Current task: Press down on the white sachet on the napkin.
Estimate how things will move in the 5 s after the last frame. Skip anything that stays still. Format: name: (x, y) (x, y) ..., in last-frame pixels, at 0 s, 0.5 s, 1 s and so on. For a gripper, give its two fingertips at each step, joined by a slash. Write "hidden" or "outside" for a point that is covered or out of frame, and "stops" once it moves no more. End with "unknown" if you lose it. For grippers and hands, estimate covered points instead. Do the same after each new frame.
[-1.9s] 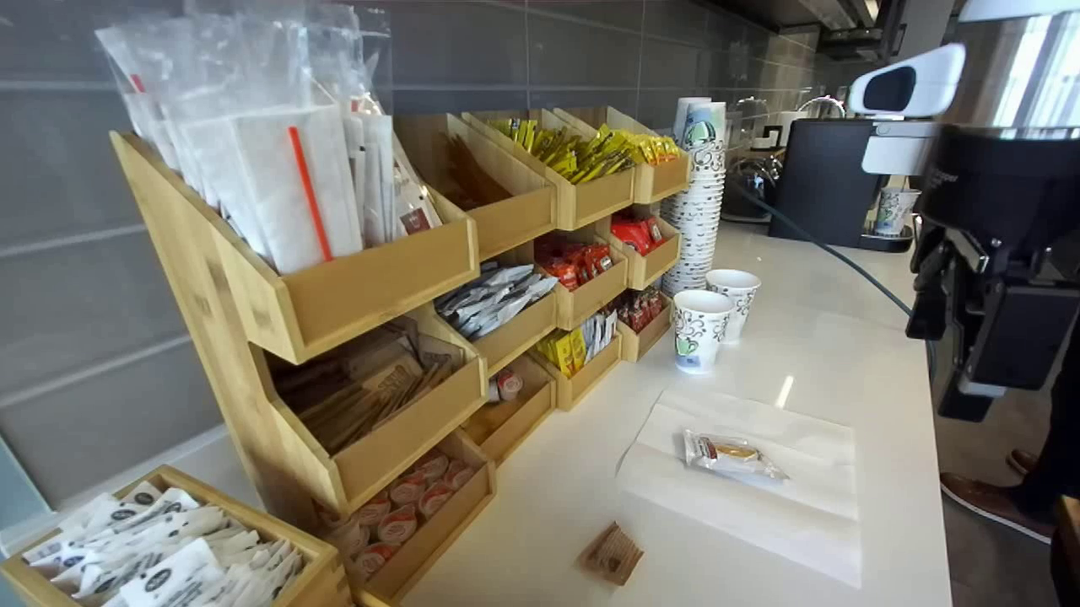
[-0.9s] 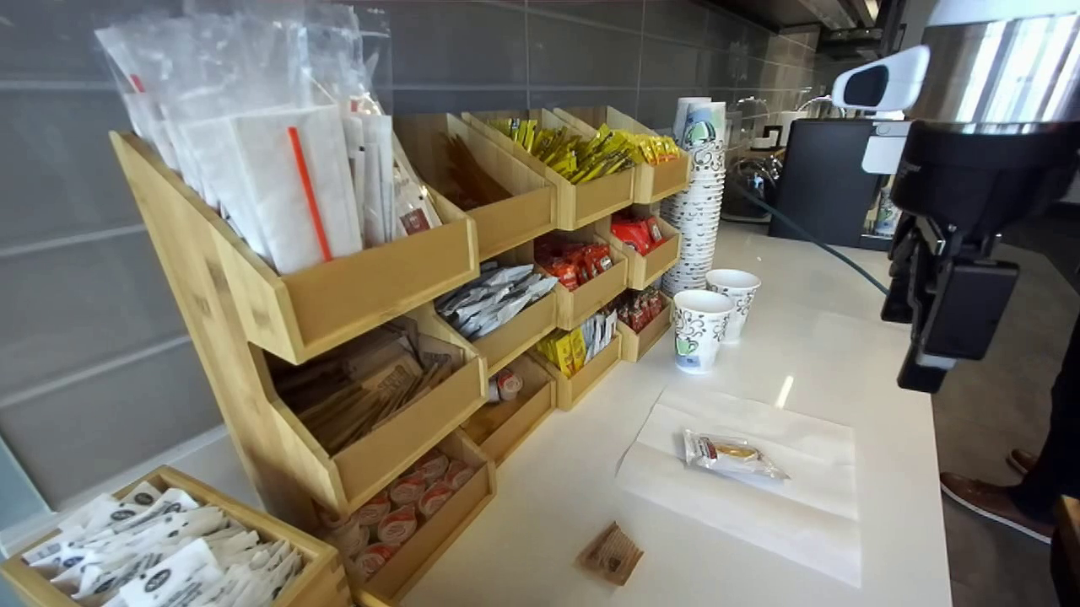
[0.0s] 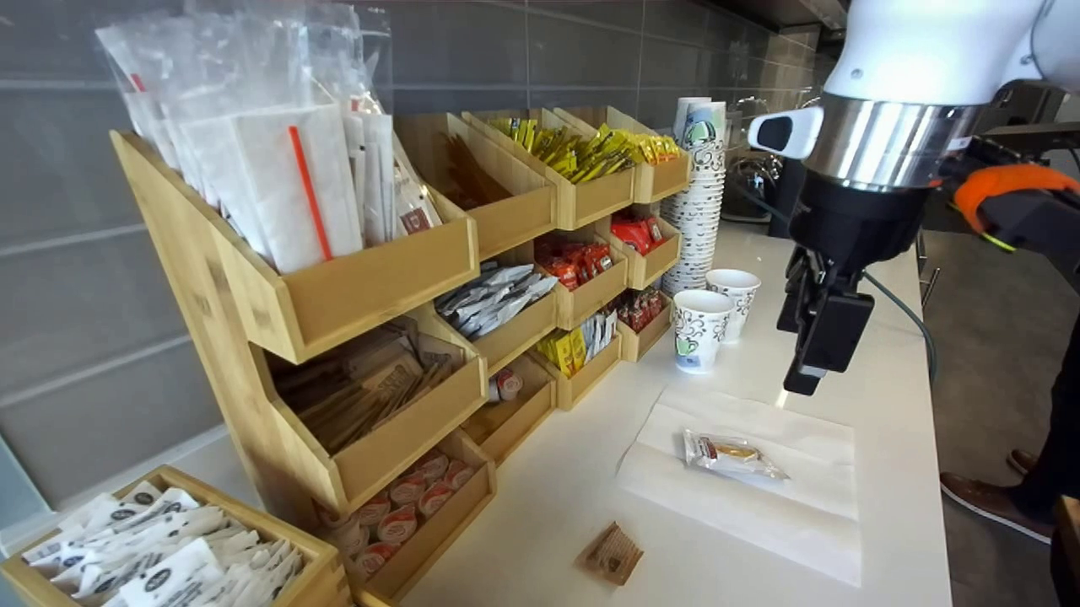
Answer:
gripper: (788, 329)/(794, 385) (780, 338)/(785, 394) (741, 351)/(741, 401) (733, 374)/(741, 422) (737, 411)/(743, 435) (735, 434)/(735, 435) (730, 443)/(730, 443) (719, 447)/(720, 447) stops

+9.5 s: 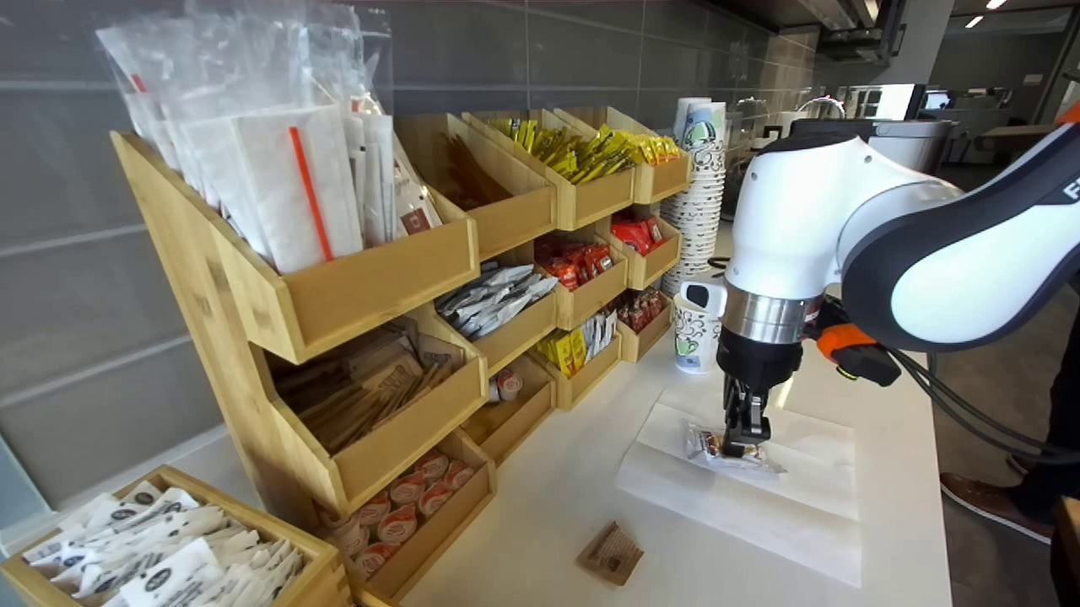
gripper: (731, 451)/(731, 452) (727, 451)/(727, 451) (725, 451)/(725, 451) (724, 450)/(724, 450) (719, 442)/(719, 443) (718, 434)/(718, 434) (721, 432)/(721, 433) (723, 441)/(723, 441) (723, 441)/(723, 441) (715, 429)/(715, 429) (718, 407)/(719, 417)

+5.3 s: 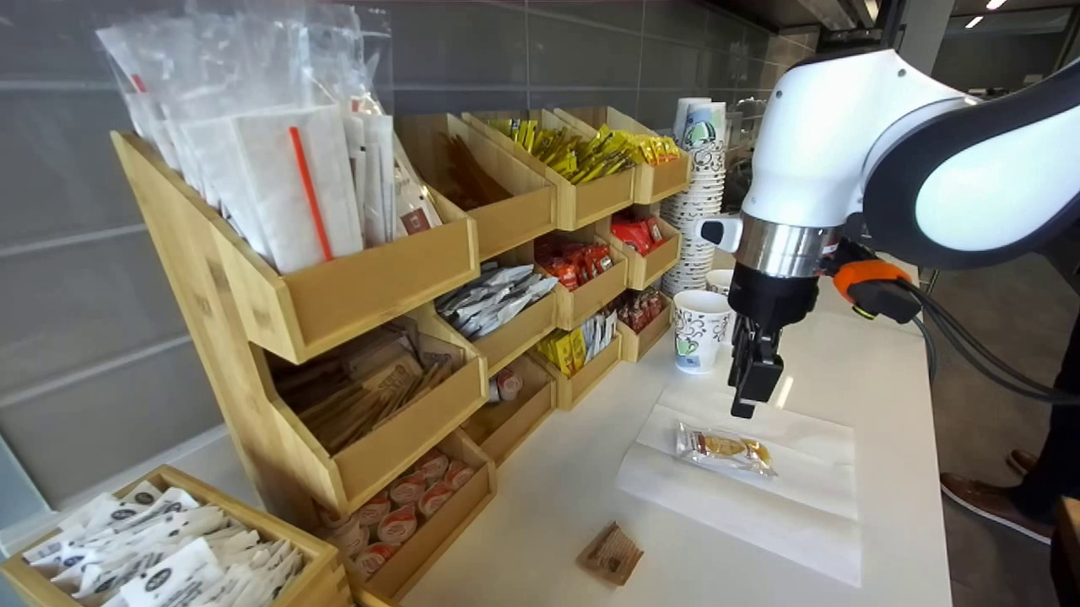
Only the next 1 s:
gripper: (735, 386)/(738, 413) (758, 361)/(768, 406) (767, 355)/(780, 402)

